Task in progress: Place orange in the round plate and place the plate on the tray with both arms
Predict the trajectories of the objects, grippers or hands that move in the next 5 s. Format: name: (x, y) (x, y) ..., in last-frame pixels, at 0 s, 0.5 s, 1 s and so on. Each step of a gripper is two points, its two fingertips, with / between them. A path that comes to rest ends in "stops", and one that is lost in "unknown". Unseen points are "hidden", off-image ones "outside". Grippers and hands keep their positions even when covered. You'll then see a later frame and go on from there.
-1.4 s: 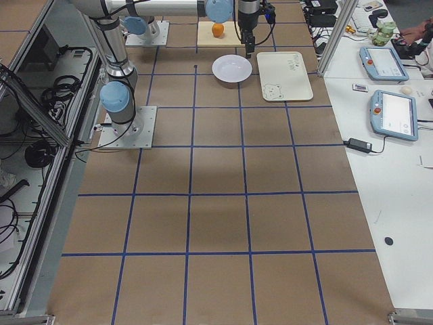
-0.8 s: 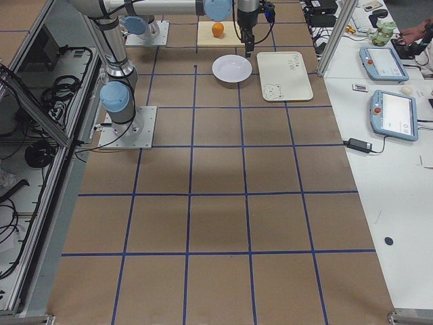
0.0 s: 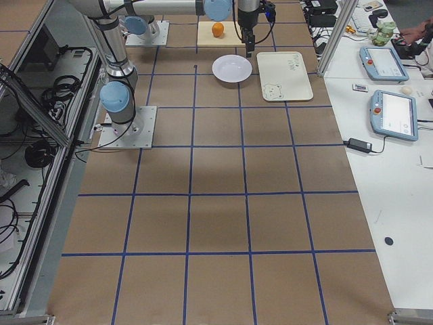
orange: (218, 30) (218, 30) (218, 30) (218, 30) (218, 30) (219, 30) (220, 30) (221, 33) (223, 44) (225, 55) (227, 62)
robot's left gripper: outside outside outside outside outside/(214, 8) (218, 18)/(213, 27) (219, 25)/(214, 32) (222, 24)/(219, 31) (225, 30)/(225, 36) (220, 48)/(223, 54) (220, 64)/(225, 69)

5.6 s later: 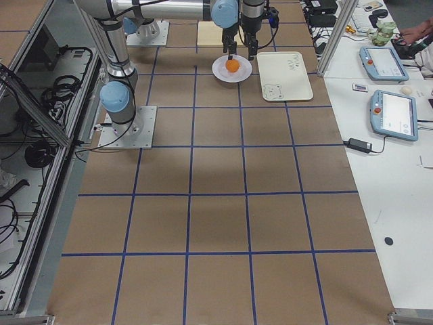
white round plate: (232, 68) (232, 68) (232, 68) (232, 68) (232, 68) (232, 68) (232, 68) (232, 68) (233, 68) (235, 63) (244, 59)
robot's left gripper: (226, 52)/(230, 58) (227, 33)/(232, 41) outside/(226, 5) outside outside outside outside stops
robot's right gripper: (247, 46)/(251, 60) (247, 45)/(251, 59) (249, 53)/(252, 68) (244, 67)/(244, 83) (240, 70)/(239, 85) (236, 72)/(235, 87) (234, 74)/(234, 87) (233, 76)/(233, 84) (233, 79)/(233, 81) (239, 75)/(238, 76) (245, 70)/(245, 71)

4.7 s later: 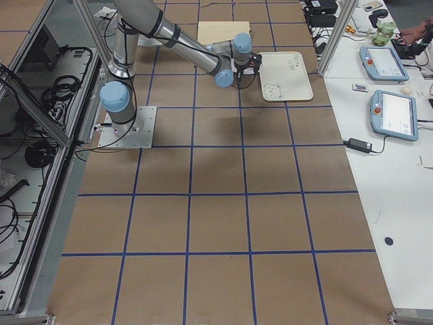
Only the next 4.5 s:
white round plate: (237, 62) (251, 58) (264, 58) (276, 68) (282, 72) (285, 75) stops
robot's right gripper: (241, 73)/(241, 74) (252, 66)/(252, 67) (274, 66)/(274, 67) (281, 76)/(281, 77) (282, 80)/(281, 83) (287, 77)/(283, 89) (282, 68)/(279, 82) (249, 40)/(249, 53) (235, 36)/(239, 48) (238, 38)/(243, 51)

